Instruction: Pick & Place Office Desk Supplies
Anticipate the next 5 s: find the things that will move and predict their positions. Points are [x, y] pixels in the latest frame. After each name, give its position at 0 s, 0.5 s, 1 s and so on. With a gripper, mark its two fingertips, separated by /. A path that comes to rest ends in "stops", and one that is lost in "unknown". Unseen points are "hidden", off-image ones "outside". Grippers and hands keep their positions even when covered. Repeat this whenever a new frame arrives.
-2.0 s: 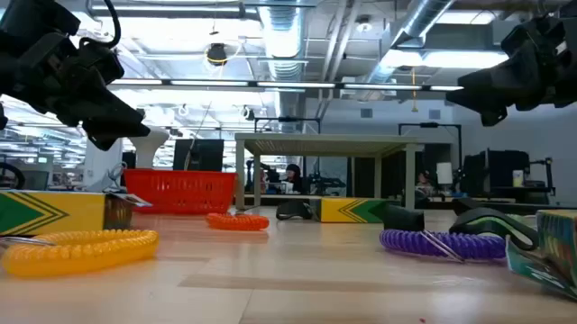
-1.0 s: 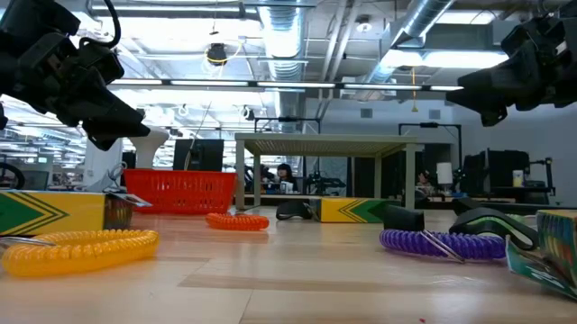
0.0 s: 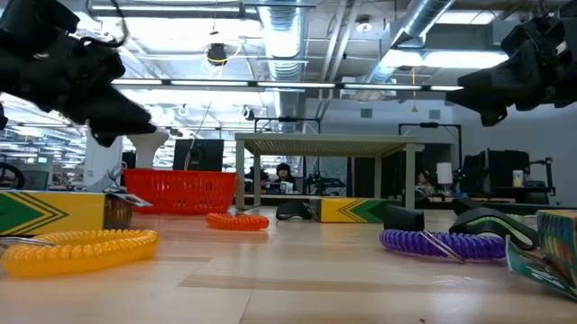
robot's left gripper: [159, 126]/[157, 116] [170, 43]/[164, 22] [113, 32]/[109, 1] outside outside outside outside [27, 7]/outside [201, 130]/[157, 98] [194, 182]/[159, 157] [120, 222]/[76, 195]
robot's right gripper: [457, 85]/[446, 99] [457, 85]/[446, 98] [457, 85]/[446, 98] [459, 25]/[447, 53] outside/[458, 7] outside/[444, 6] outside/[439, 6] outside outside stops

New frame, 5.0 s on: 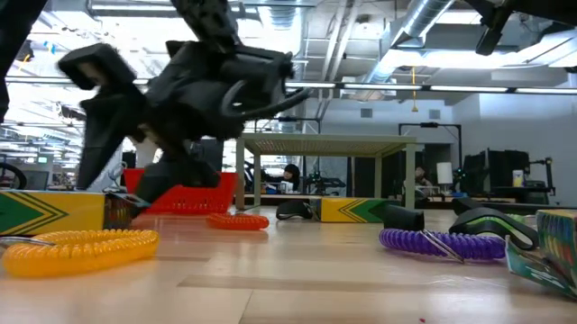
yellow and green crayon box: [58, 213] [56, 213] [55, 213] [52, 213] [43, 214] [41, 214] [96, 187] [189, 142] [245, 106] [244, 84] [211, 93]
robot's left gripper: [120, 222]/[76, 195] [126, 222]/[83, 194] [163, 215]/[122, 186] [140, 223]/[101, 194] [132, 215]/[114, 202] [121, 204]/[120, 203] [154, 161]/[154, 161] [222, 69]/[222, 69] [262, 67]/[262, 67] [258, 40]/[258, 40] [209, 57]/[209, 57]
robot's right gripper: outside outside outside/[443, 1] outside/[441, 5] outside/[441, 7] outside/[441, 7] outside/[441, 7] outside/[440, 10] outside/[440, 12] stops

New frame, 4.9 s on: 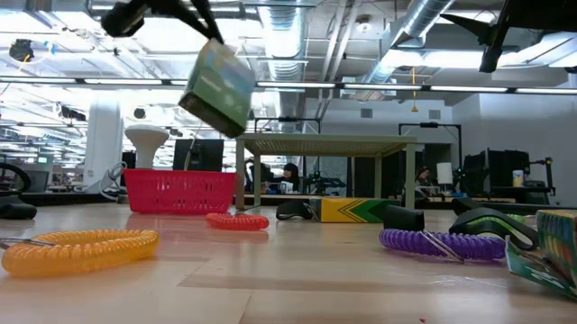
yellow and green crayon box: [218, 88] [184, 113] [169, 131] [166, 145] [164, 159] [158, 169] stops
robot's left gripper: [222, 47]/[222, 47] [182, 73]/[182, 73] [178, 93]/[178, 93] [171, 115]/[171, 115] [169, 118]/[170, 118] [165, 117]/[176, 114] [215, 67]/[224, 61] [277, 53]/[286, 38] [306, 130]/[319, 116] [299, 174]/[323, 150] [301, 187]/[316, 172]
robot's right gripper: outside/[440, 15] outside/[440, 15] outside/[438, 19] outside/[438, 21] outside/[438, 22] outside/[438, 22] outside/[438, 21] outside/[440, 15] outside/[443, 7] outside outside

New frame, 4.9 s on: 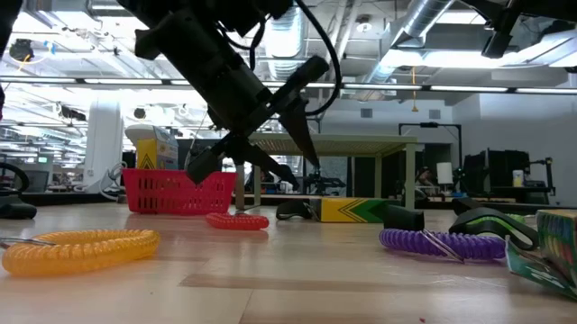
yellow and green crayon box: [357, 210] [357, 210] [358, 210] [364, 210] [371, 210] [372, 195] [351, 176] [334, 152] [266, 118] [248, 171] [248, 185]
robot's left gripper: [300, 185]/[316, 169] [303, 202]/[319, 188] [299, 212]/[313, 200] [316, 225]/[328, 214] [320, 225]/[321, 223] [334, 187]/[334, 187] [338, 120]/[338, 120] [339, 99]/[339, 99] [272, 65]/[272, 65] [235, 72]/[235, 72] [236, 63]/[236, 63]

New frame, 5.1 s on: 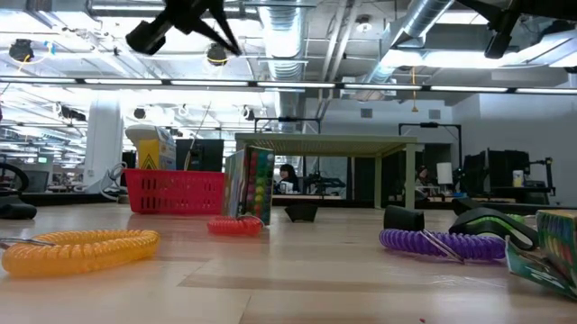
yellow and green crayon box: [249, 185] [249, 185] [249, 185] [249, 185] [249, 185] [249, 185] [248, 185] [248, 183] [250, 157] [231, 92] [227, 113]
red spiral coil keychain: [235, 225] [235, 225] [235, 225] [235, 225] [235, 225] [235, 225] [235, 225] [241, 223] [268, 184] [268, 57] [279, 67]
robot's left gripper: [242, 52]/[243, 52] [260, 18]/outside [277, 21]/outside [225, 117]/[268, 82] [231, 172]/[274, 143] [232, 181]/[272, 158] [230, 184]/[260, 168] [246, 178]/[248, 177] [263, 122]/[263, 122] [246, 31]/[246, 31] [263, 48]/[263, 48]

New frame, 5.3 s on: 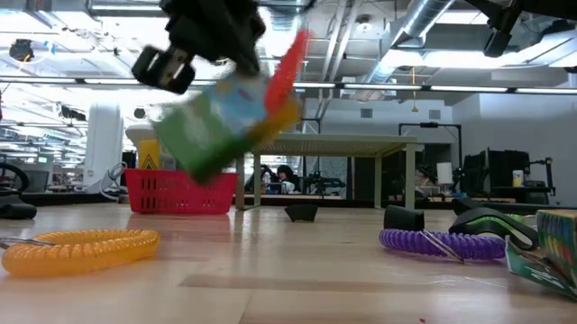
yellow and green crayon box: [225, 126] [250, 146] [275, 166] [300, 185] [301, 185] [301, 185] [301, 183] [301, 175] [291, 164] [270, 130] [249, 96]
red spiral coil keychain: [286, 73] [263, 125] [240, 177] [217, 229] [218, 227] [219, 225] [225, 226] [251, 234] [258, 235] stops
robot's left gripper: [253, 81]/[253, 81] [253, 134]/[262, 125] [231, 174]/[267, 147] [278, 147]/[299, 127] [242, 169]/[266, 150] [252, 164]/[267, 149] [258, 172]/[274, 155] [305, 119]/[305, 119] [283, 140]/[283, 140] [285, 53]/[285, 53] [244, 29]/[244, 29]

